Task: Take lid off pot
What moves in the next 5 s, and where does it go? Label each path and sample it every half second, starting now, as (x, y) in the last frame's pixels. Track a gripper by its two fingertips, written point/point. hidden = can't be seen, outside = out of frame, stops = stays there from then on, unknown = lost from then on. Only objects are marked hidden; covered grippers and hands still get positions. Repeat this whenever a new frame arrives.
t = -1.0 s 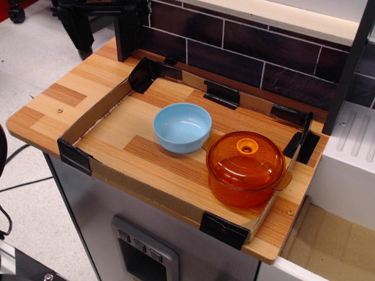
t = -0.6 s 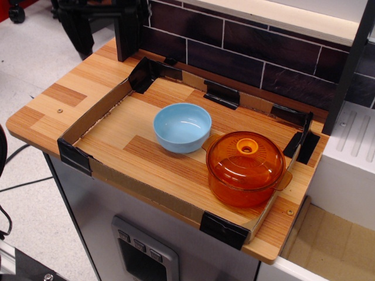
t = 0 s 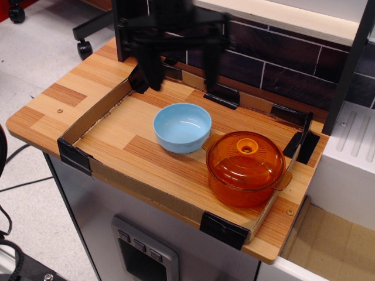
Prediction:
orange transparent lid: (246, 159) (246, 159) (246, 159) (246, 159) (246, 159) (248, 156) (246, 133) (223, 88) (188, 54) (167, 56) (150, 63)
black robot gripper: (157, 90)/(211, 89) (202, 113)/(256, 114) (216, 123)/(267, 124) (223, 139)/(274, 143) (226, 155)/(277, 160) (235, 155)/(262, 158) (233, 132)/(260, 133) (208, 84)/(235, 81) (175, 50)/(200, 47) (155, 53)/(178, 49) (138, 59)/(160, 56)

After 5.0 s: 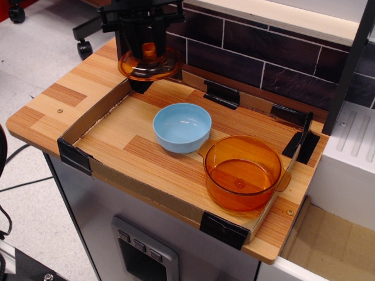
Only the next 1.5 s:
orange transparent lid: (150, 63) (146, 65) (154, 72) (159, 81)
black robot gripper: (138, 59)/(160, 56) (134, 61)/(155, 59) (144, 70)/(164, 68) (148, 79)/(168, 77)

